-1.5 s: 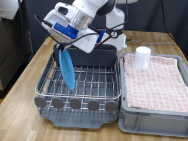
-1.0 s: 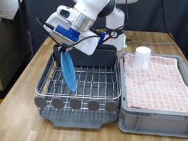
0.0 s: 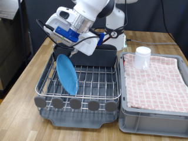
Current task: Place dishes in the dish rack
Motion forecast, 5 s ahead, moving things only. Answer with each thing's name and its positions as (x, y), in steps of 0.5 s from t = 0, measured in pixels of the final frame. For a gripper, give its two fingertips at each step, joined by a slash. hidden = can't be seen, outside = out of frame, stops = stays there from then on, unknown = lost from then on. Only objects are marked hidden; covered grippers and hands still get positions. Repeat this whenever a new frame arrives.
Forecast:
gripper: (57, 50)/(66, 55) (54, 46)/(74, 54) (54, 35)/(75, 41) (65, 33)/(86, 38) (98, 35)/(120, 35) (104, 33)/(126, 32) (127, 27)/(149, 28) (139, 28)/(160, 28) (140, 36)/(161, 37) (141, 45)/(160, 45) (141, 49)/(159, 48)

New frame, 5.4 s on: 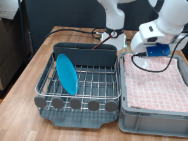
white mug: (142, 58) hidden hidden hidden hidden hidden hidden (133, 48) (134, 50) (131, 56) (128, 62)
gripper: (142, 56)/(160, 55) (141, 62)/(160, 61) (138, 65)/(156, 63) (135, 67)/(153, 65) (139, 67)/(147, 66) (142, 66)/(144, 66) (144, 61)/(145, 61) (139, 53)/(141, 54) (138, 54)/(140, 54) (134, 62)/(136, 62) (128, 66)/(131, 67)

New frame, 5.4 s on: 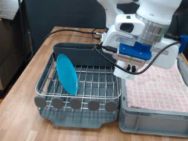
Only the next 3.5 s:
white mug: (125, 67) (119, 78) (115, 87) (113, 93) (110, 99) (110, 104) (110, 108) (111, 112)
gripper: (128, 71)/(130, 72) (122, 82)/(125, 82) (118, 91)/(121, 92) (115, 96)/(117, 97) (111, 103)/(114, 103) (111, 109)/(113, 109) (106, 107)/(118, 109) (105, 99)/(130, 104)

